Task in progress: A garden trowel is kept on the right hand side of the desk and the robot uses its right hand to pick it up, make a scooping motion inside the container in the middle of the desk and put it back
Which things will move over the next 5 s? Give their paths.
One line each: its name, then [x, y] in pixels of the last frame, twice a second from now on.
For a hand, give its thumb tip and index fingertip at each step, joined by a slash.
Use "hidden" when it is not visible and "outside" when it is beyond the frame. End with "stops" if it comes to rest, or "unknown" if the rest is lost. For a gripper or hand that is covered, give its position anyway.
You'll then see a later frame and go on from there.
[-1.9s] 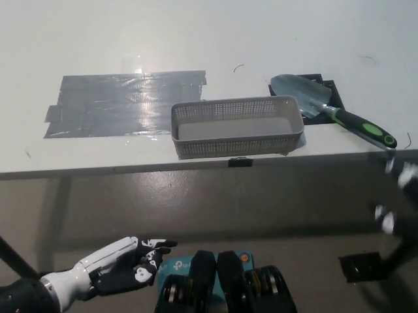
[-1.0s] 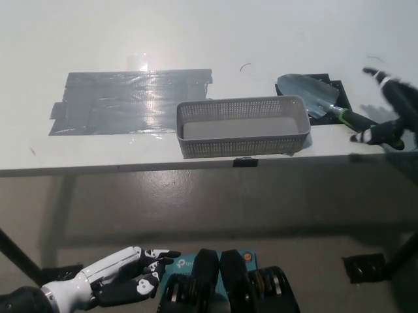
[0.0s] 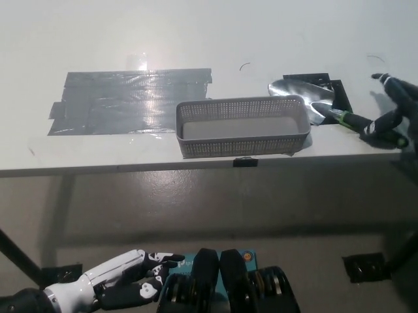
garden trowel with black and green handle: [333, 113] [337, 111] [342, 110] [337, 109] [340, 108] [345, 105] [356, 96] [363, 96] [377, 86] [353, 84] [352, 103]
left robot hand: [165, 268]/[185, 258] [167, 267]/[188, 255] [168, 266]/[189, 254] [171, 262]/[191, 249] [172, 258]/[193, 245] [173, 255]/[193, 242] [171, 262]/[191, 249] [166, 269]/[187, 257] [166, 275]/[188, 262] [164, 275]/[185, 263] [163, 274]/[184, 263]
right robot hand: [361, 136]/[372, 76] [355, 133]/[371, 93] [354, 132]/[372, 99] [350, 129]/[351, 102] [357, 125]/[351, 103] [363, 124]/[356, 104] [370, 122]/[367, 102] [377, 122]/[374, 103] [398, 113]/[389, 92] [385, 108]/[368, 82] [391, 117]/[366, 93]

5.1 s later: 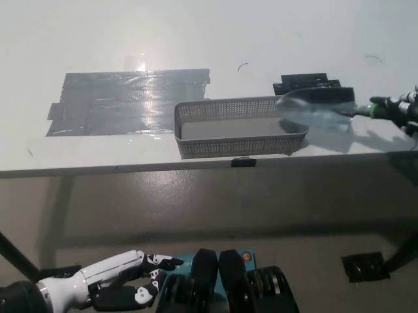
garden trowel with black and green handle: [357, 111] [344, 88] [330, 104] [336, 109] [330, 113] [293, 120] [266, 122] [277, 58] [313, 23] [334, 81] [340, 101]
left robot hand: [163, 273]/[184, 262] [166, 268]/[186, 257] [170, 257]/[191, 246] [172, 259]/[193, 248] [176, 262]/[197, 252] [186, 260]/[207, 250] [189, 262]/[211, 251] [186, 267]/[207, 255] [183, 272]/[203, 262] [180, 273]/[200, 266] [179, 278]/[199, 271]
right robot hand: [396, 121]/[370, 100] [384, 92]/[357, 74] [366, 101]/[338, 89] [368, 106]/[346, 95] [360, 112]/[341, 103] [321, 125]/[304, 113] [296, 128]/[279, 115] [303, 79]/[292, 62] [332, 50]/[329, 32] [351, 106]/[355, 83] [350, 124]/[352, 93]

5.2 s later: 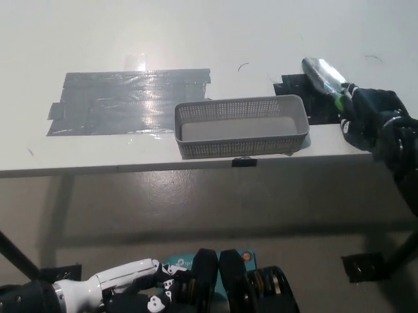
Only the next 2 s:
left robot hand: [179, 281]/[199, 273] [178, 282]/[197, 274] [177, 282]/[197, 275] [175, 278]/[195, 269] [172, 270]/[193, 259]
right robot hand: [344, 121]/[343, 87] [358, 115]/[364, 67] [360, 120]/[370, 66] [369, 175]/[377, 130] [390, 254]/[394, 220]

